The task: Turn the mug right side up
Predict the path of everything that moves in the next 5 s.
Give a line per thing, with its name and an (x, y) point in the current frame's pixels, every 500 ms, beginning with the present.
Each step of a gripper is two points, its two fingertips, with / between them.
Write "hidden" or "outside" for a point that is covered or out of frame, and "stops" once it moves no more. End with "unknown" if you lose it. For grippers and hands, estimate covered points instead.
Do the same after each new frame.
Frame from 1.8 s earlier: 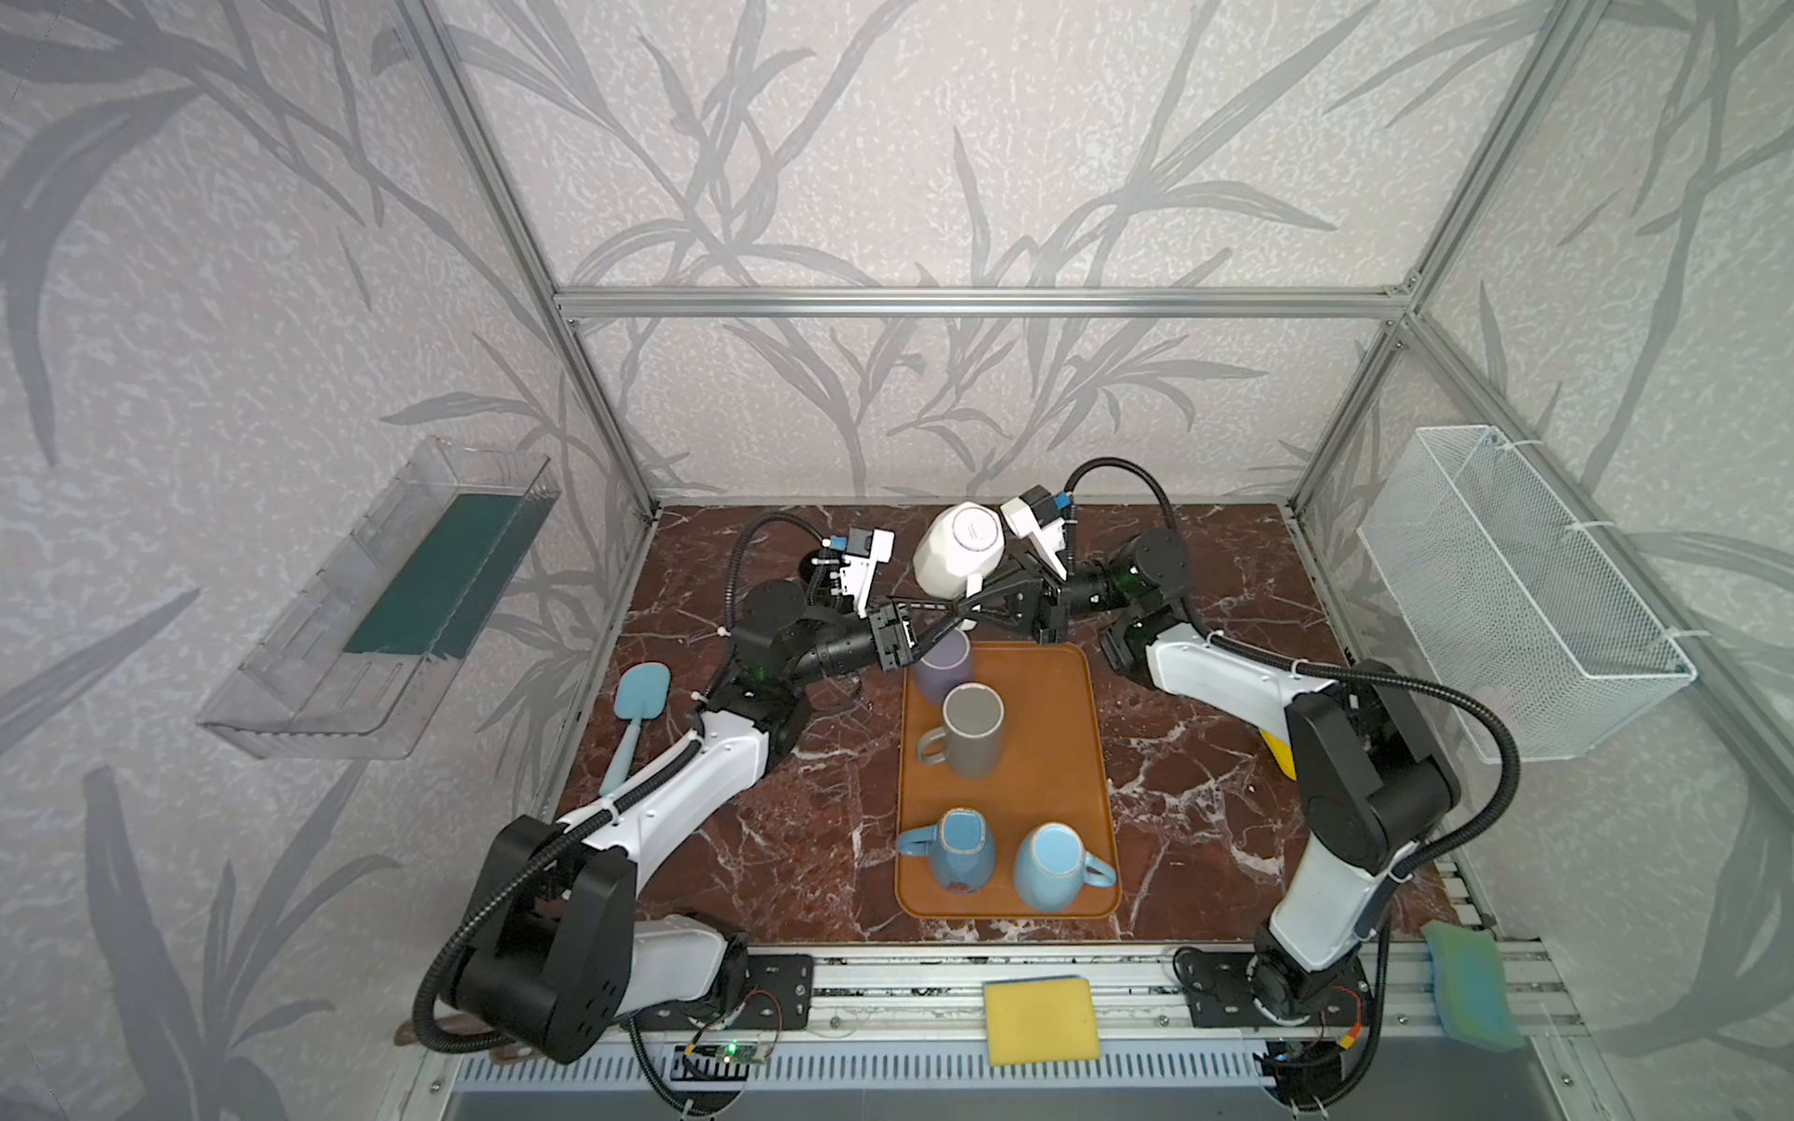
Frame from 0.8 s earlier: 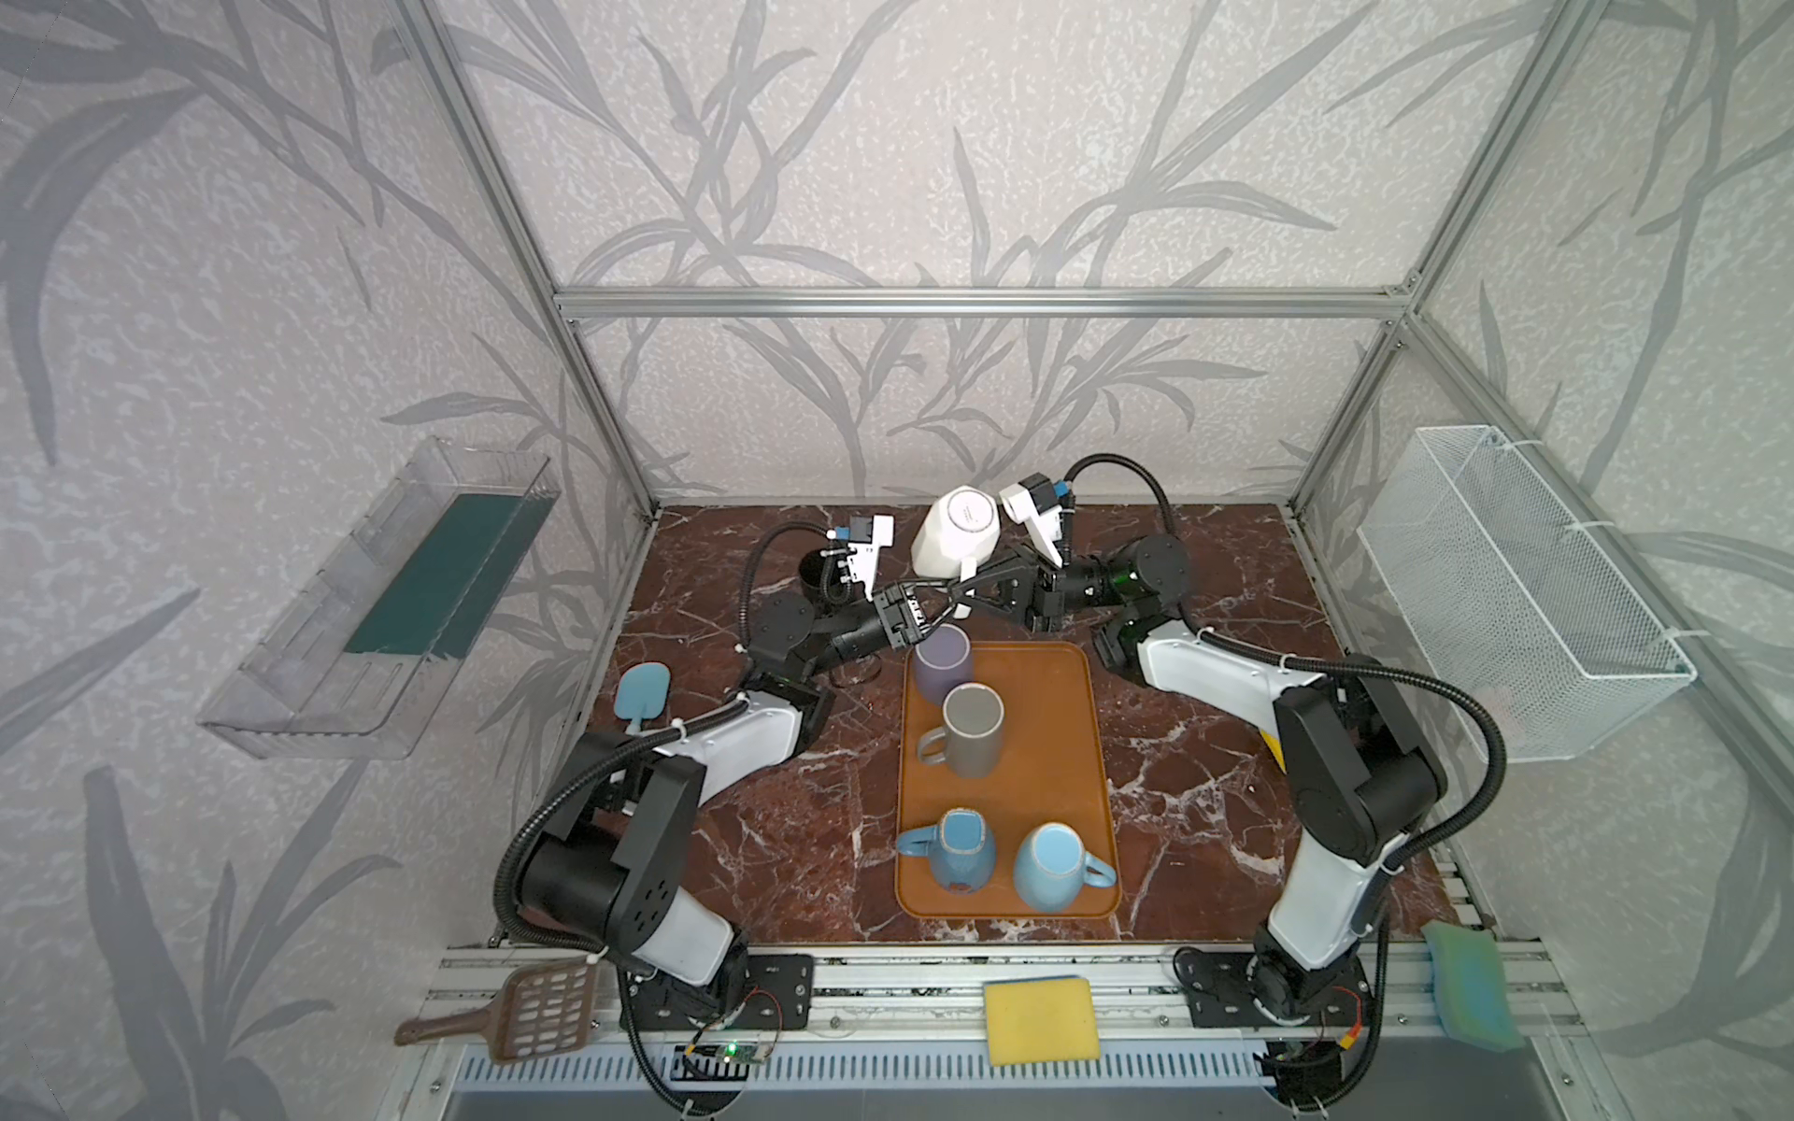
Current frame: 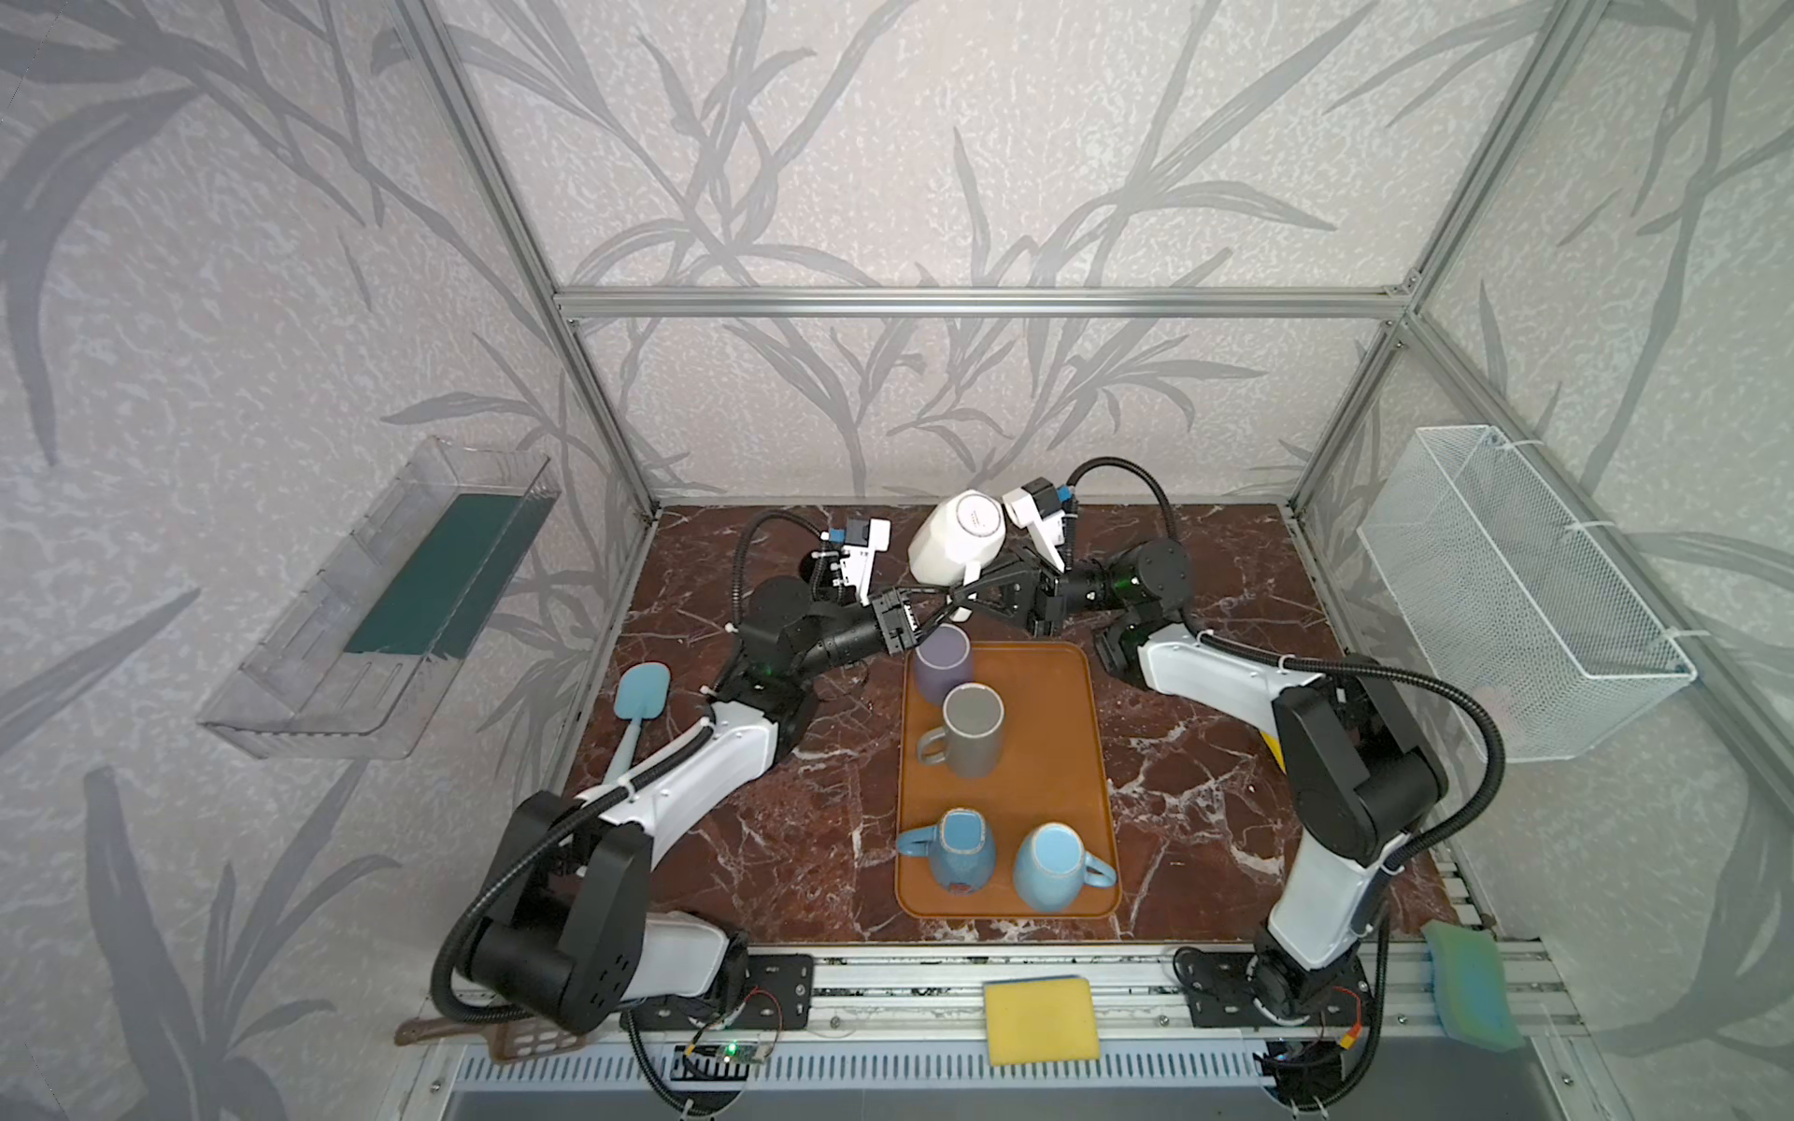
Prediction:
white mug: (959, 541) (950, 555) (942, 566) (941, 573) (939, 580) (937, 584) (933, 586) (931, 586) (947, 575) (951, 563) (949, 560)
robot's left gripper: (959, 593)/(964, 593) (941, 608)/(951, 608) (927, 614)/(940, 615) (912, 623)/(928, 627) (911, 626)/(927, 630) (910, 630)/(926, 635) (895, 621)/(922, 629) (890, 617)/(926, 626) (894, 610)/(926, 613) (901, 615)/(930, 618) (916, 614)/(944, 614)
robot's right gripper: (952, 599)/(950, 596) (948, 613)/(945, 610) (943, 622)/(942, 618) (936, 634)/(937, 630) (935, 628)/(938, 627) (935, 633)/(939, 632) (930, 631)/(932, 630) (931, 632)/(932, 631) (946, 619)/(948, 618) (950, 602)/(950, 601) (948, 603)/(948, 602)

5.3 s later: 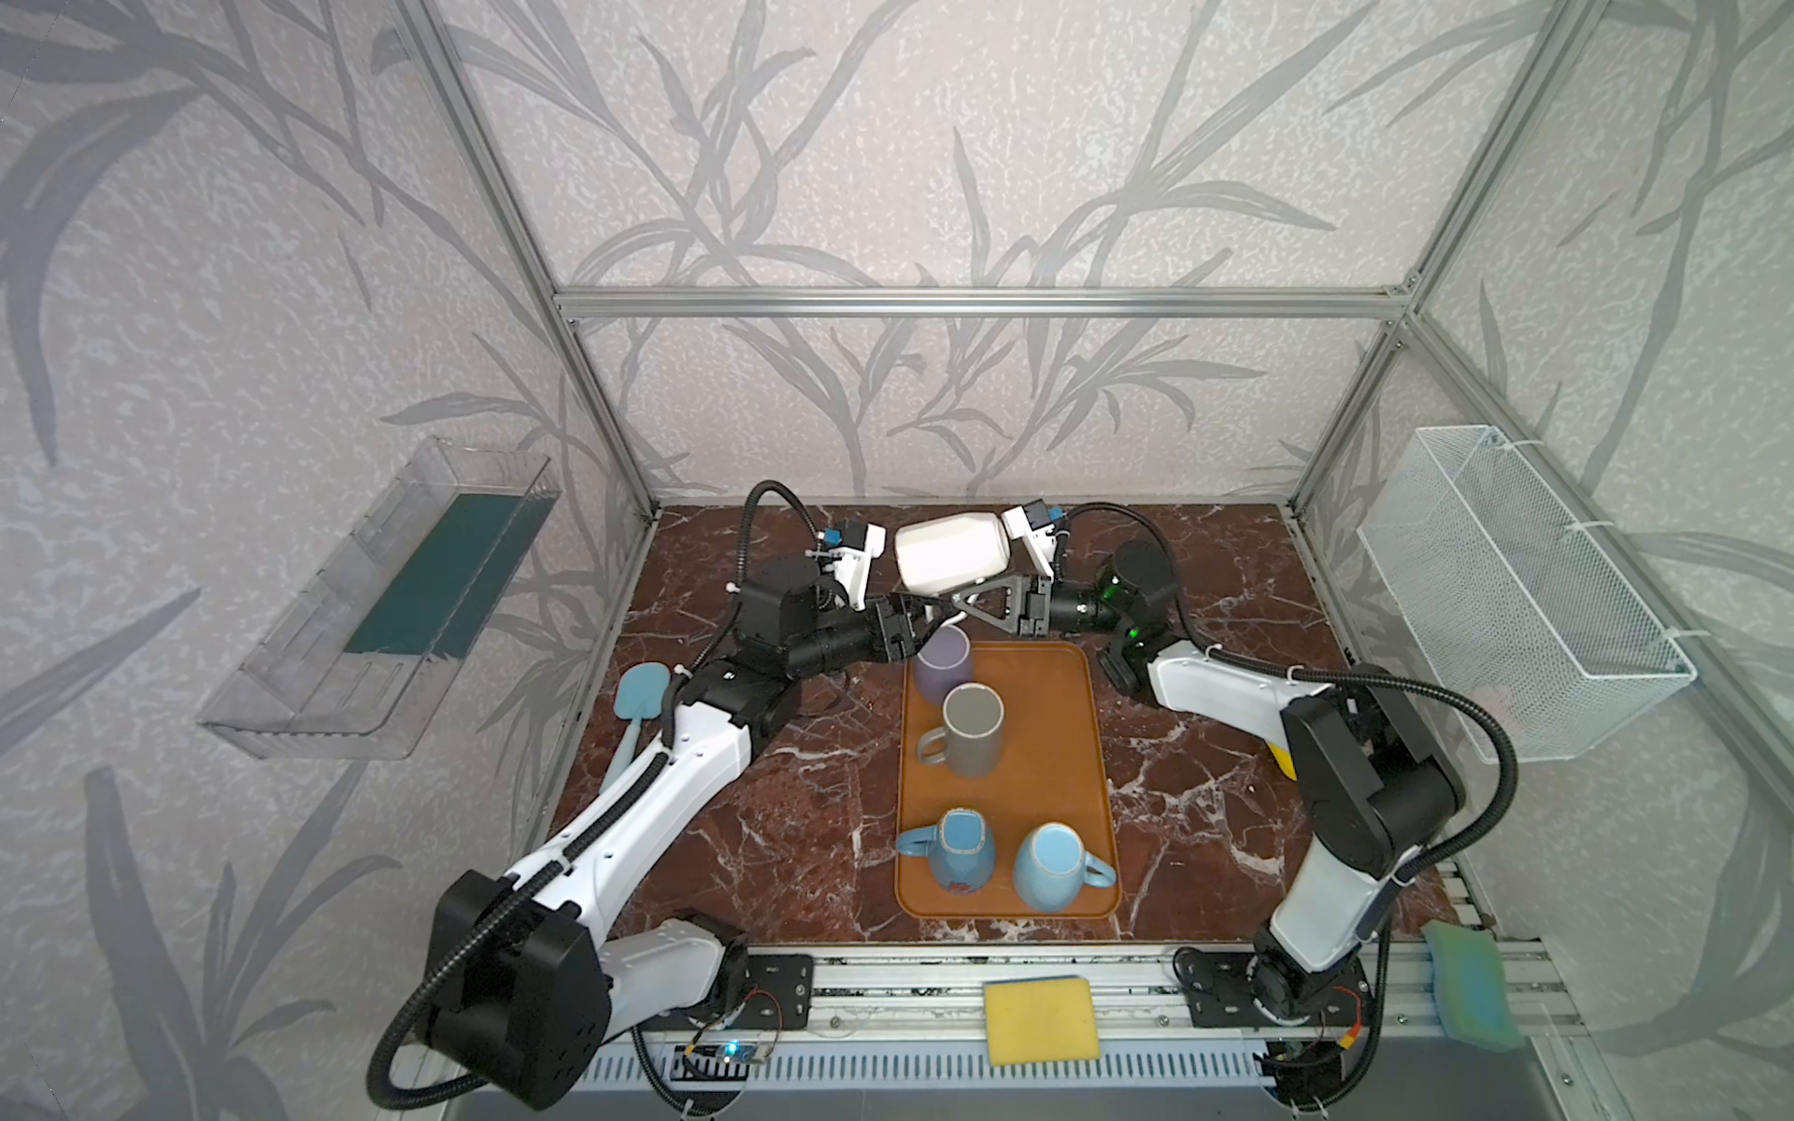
white mug: (950, 555) (950, 550) (950, 546) (950, 544) (953, 535) (949, 537) (945, 539) (941, 544) (935, 560) (920, 558) (909, 561)
robot's left gripper: (925, 607)/(950, 606) (934, 601)/(954, 602) (932, 602)/(949, 602) (931, 599)/(942, 599) (941, 588)/(948, 588) (941, 587)/(945, 587) (931, 586)/(936, 585) (922, 587)/(928, 587) (919, 595)/(926, 594) (908, 582)/(916, 581) (892, 591)/(901, 590)
robot's right gripper: (950, 598)/(949, 598) (951, 591)/(949, 591) (951, 594)/(948, 593) (949, 595)/(947, 593) (951, 587)/(948, 584) (951, 588)/(948, 584) (944, 600)/(942, 593) (955, 607)/(956, 603) (962, 604)/(962, 601) (978, 617)/(980, 615) (994, 626)/(998, 622)

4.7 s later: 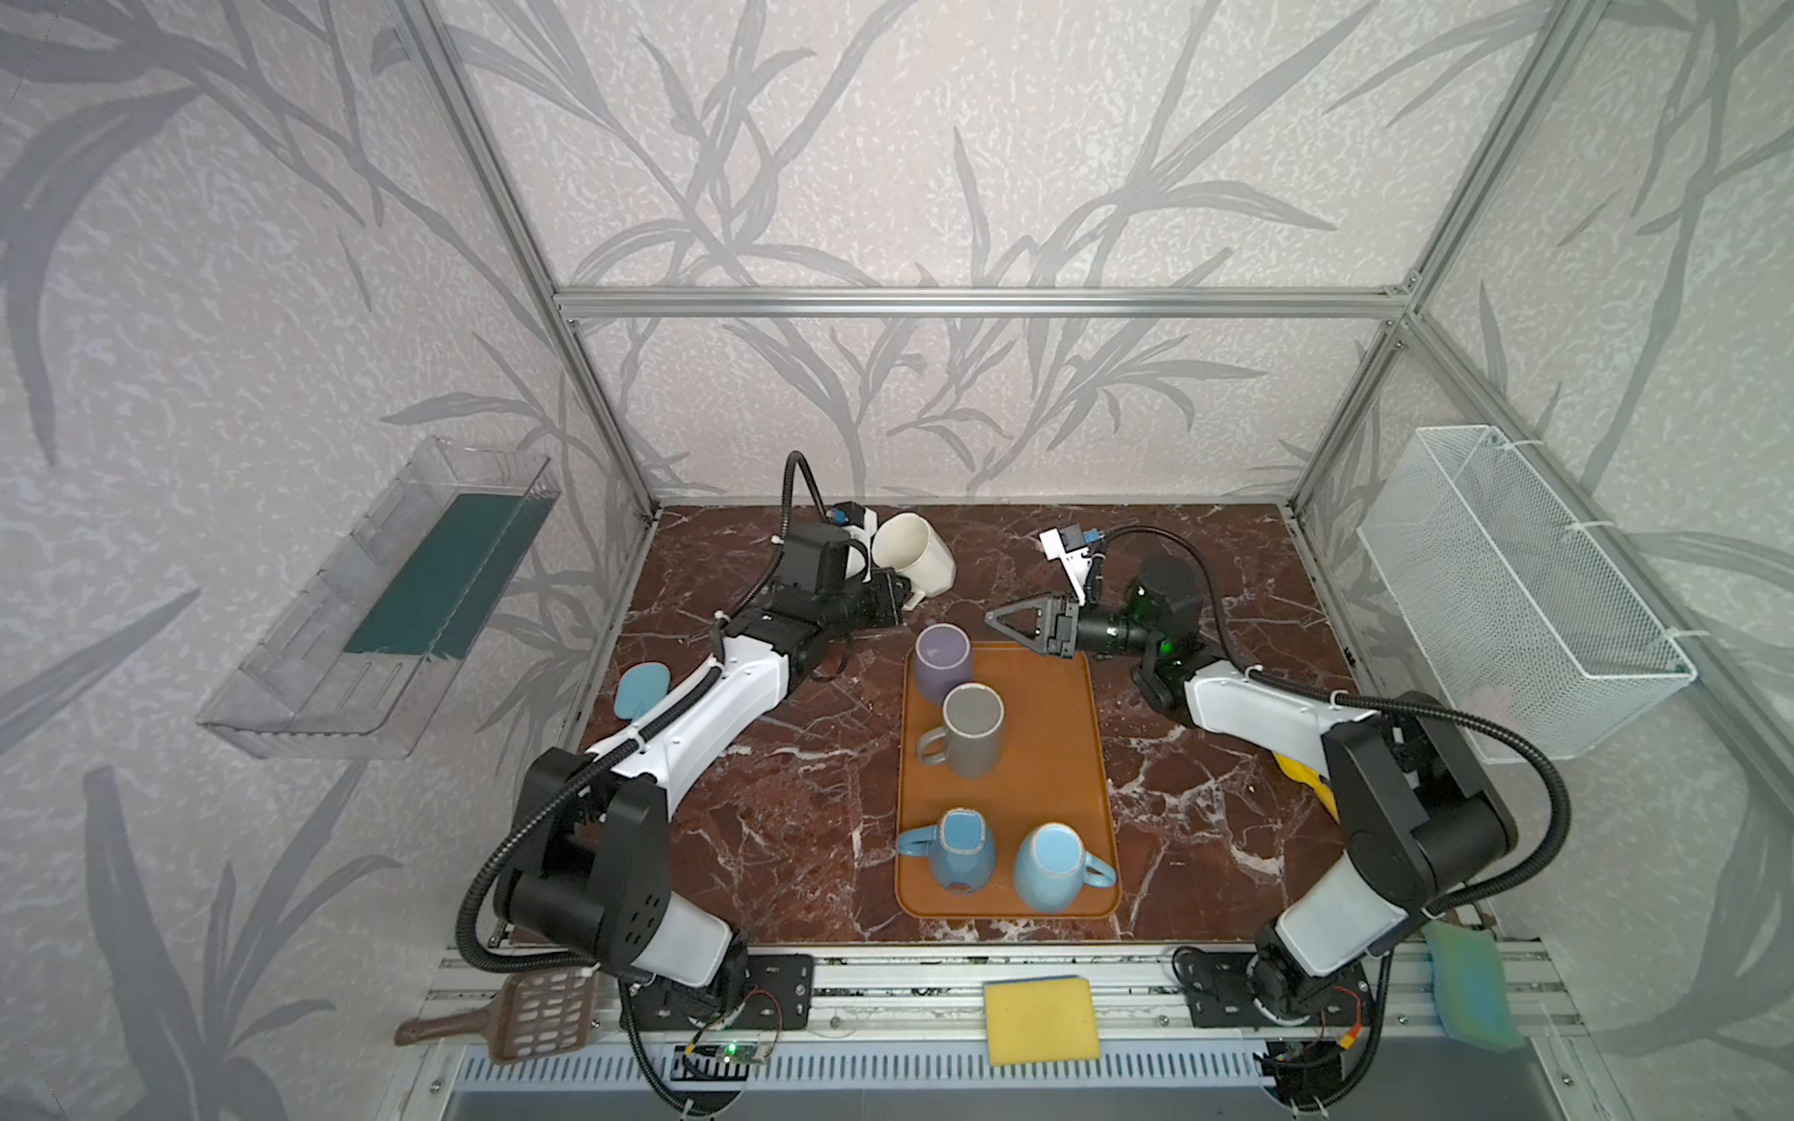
robot's right gripper: (987, 615)/(989, 612) (997, 631)/(1002, 627) (1001, 636)/(1008, 631) (1004, 641)/(1011, 636) (1005, 644)/(1012, 639) stops

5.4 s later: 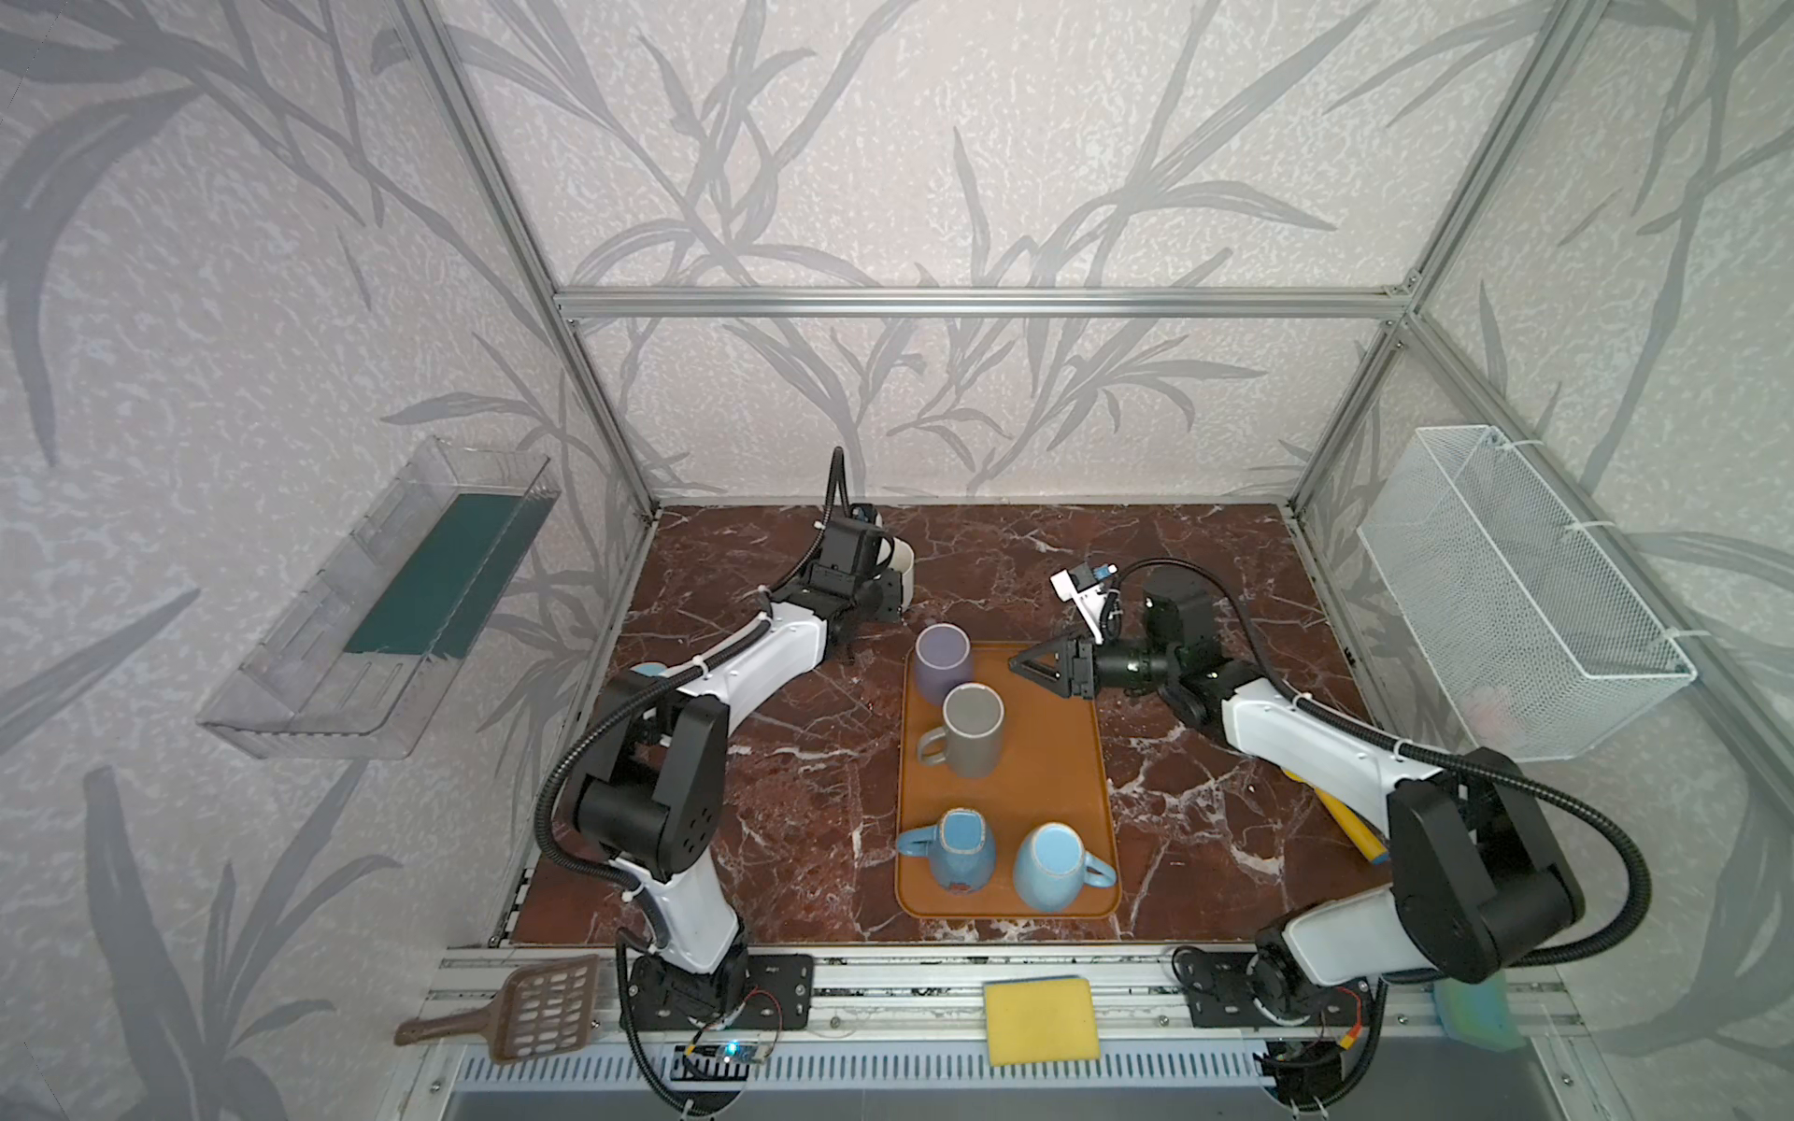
light blue mug: (1057, 866) (1057, 866) (1057, 866) (1057, 866) (1054, 866) (1048, 863) (1052, 833) (1049, 808) (1044, 792) stops
robot's right gripper: (1010, 663)/(1019, 657) (1035, 696)/(1051, 685) (1064, 806)/(1085, 786) (1083, 875)/(1111, 851) (1076, 886)/(1109, 855) (1076, 886)/(1100, 864) (1081, 866)/(1093, 857) (1071, 834)/(1088, 823) (1061, 806)/(1081, 793) stops

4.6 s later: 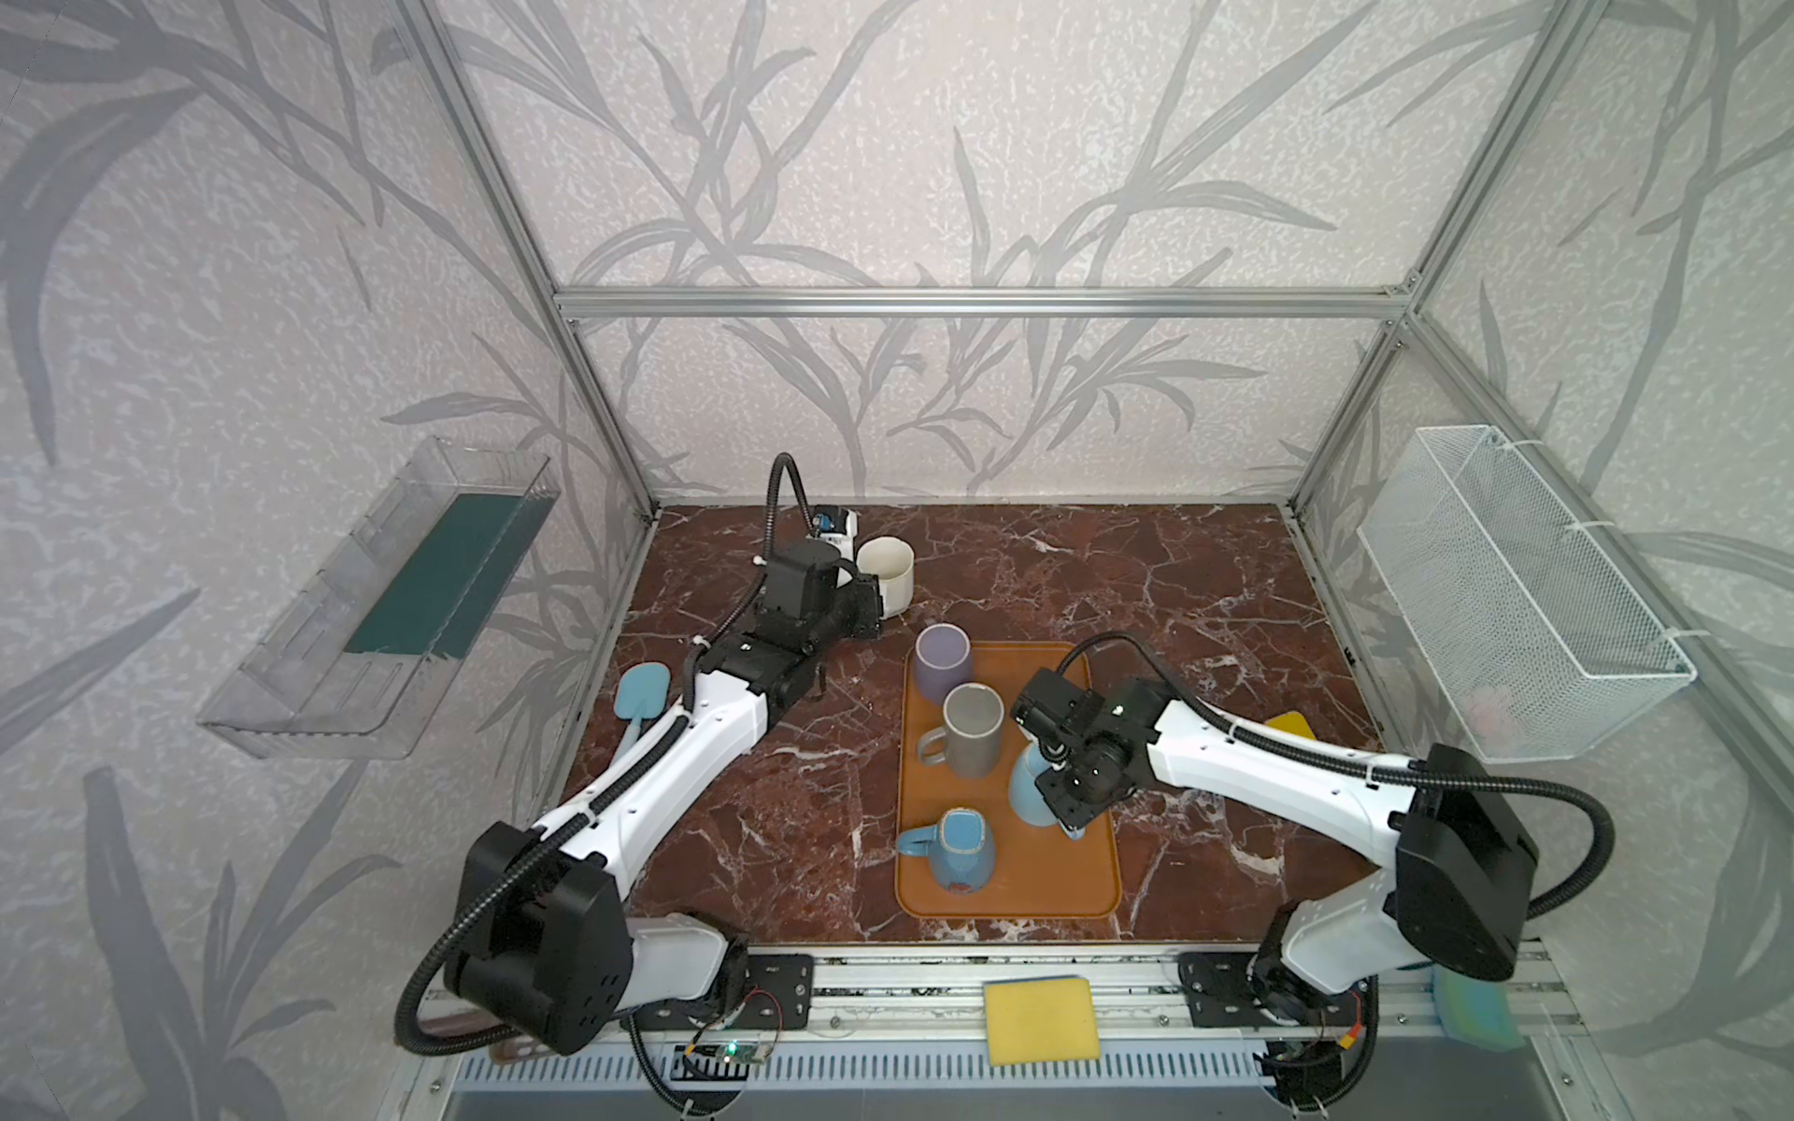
light blue mug: (1043, 788) (1043, 785) (1043, 782) (1043, 779) (1043, 771) (1049, 733) (1056, 696) (1062, 659) (1053, 605) (1042, 563) (1034, 545)
robot's left gripper: (859, 580)/(877, 580) (858, 581)/(876, 582) (858, 582)/(876, 582) (858, 582)/(876, 582) (858, 582)/(876, 582) (859, 580)/(878, 580) (866, 580)/(887, 580) (889, 583)/(909, 583) (928, 583)/(945, 583) (957, 580)/(971, 580) (987, 578)/(997, 578)
robot's right gripper: (1064, 807)/(1083, 794) (1063, 808)/(1083, 795) (1063, 807)/(1079, 796) (1065, 805)/(1077, 796) (1068, 795)/(1077, 788) (1073, 764)/(1083, 760) (1075, 737)/(1084, 734) (1077, 693)/(1086, 691) (1064, 647)/(1072, 645) (1046, 598)/(1053, 596) (1035, 575)/(1039, 573)

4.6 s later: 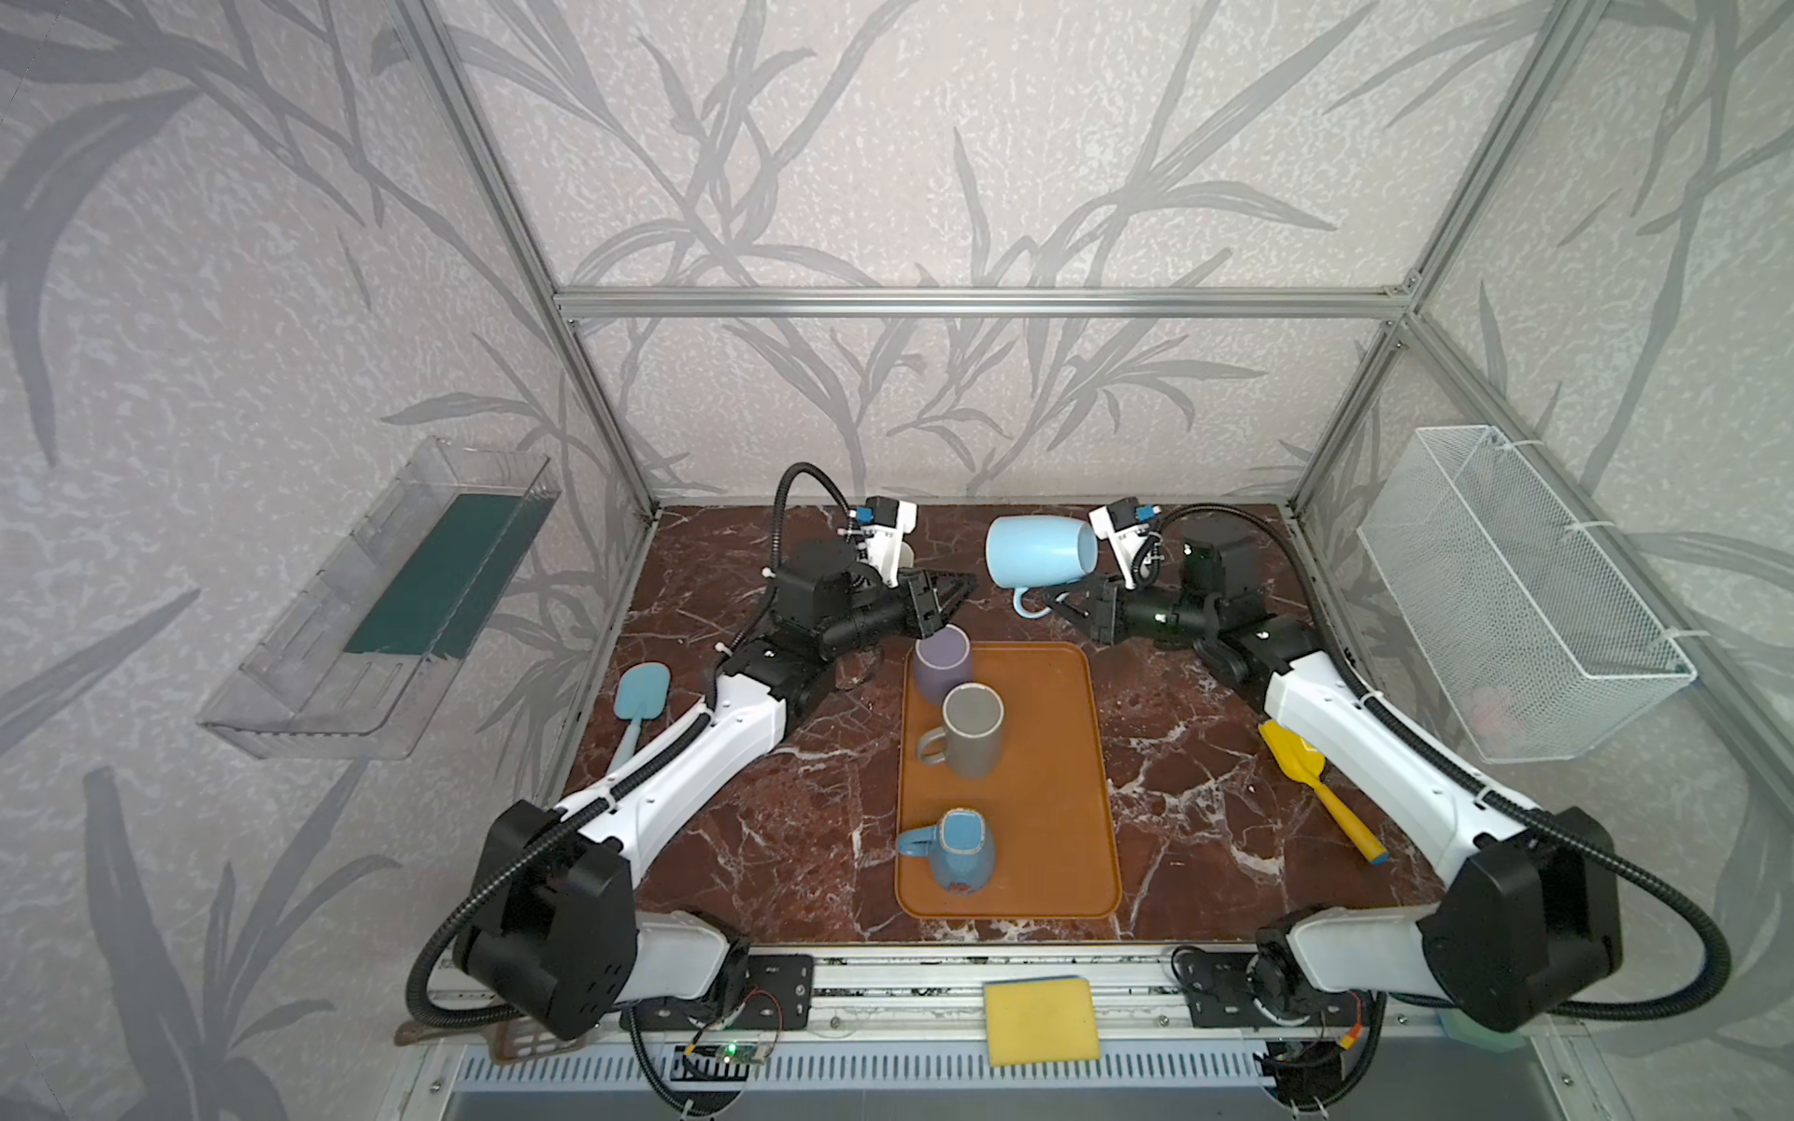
light blue mug: (1040, 555) (1033, 542) (1025, 530) (1020, 522) (1018, 523) (1018, 522) (1020, 525) (1014, 527) (996, 527) (975, 527) (965, 538)
robot's left gripper: (965, 580)/(978, 580) (990, 576)/(999, 577) (997, 579)/(1006, 580) (1006, 576)/(1010, 578) (1009, 576)/(1013, 578) (1011, 575)/(1012, 576) (1010, 577)/(1012, 577) (1005, 577)/(1007, 577) (990, 575)/(994, 574) (972, 574)/(978, 573) (952, 582)/(959, 581)
robot's right gripper: (1044, 594)/(1050, 593) (1033, 574)/(1037, 572) (1030, 566)/(1032, 564) (1023, 568)/(1023, 566) (1018, 572)/(1018, 570) (1018, 573)/(1018, 570) (1017, 578)/(1018, 573) (1015, 585)/(1017, 580) (1031, 589)/(1033, 585) (1049, 593)/(1053, 590) (1053, 606)/(1057, 603)

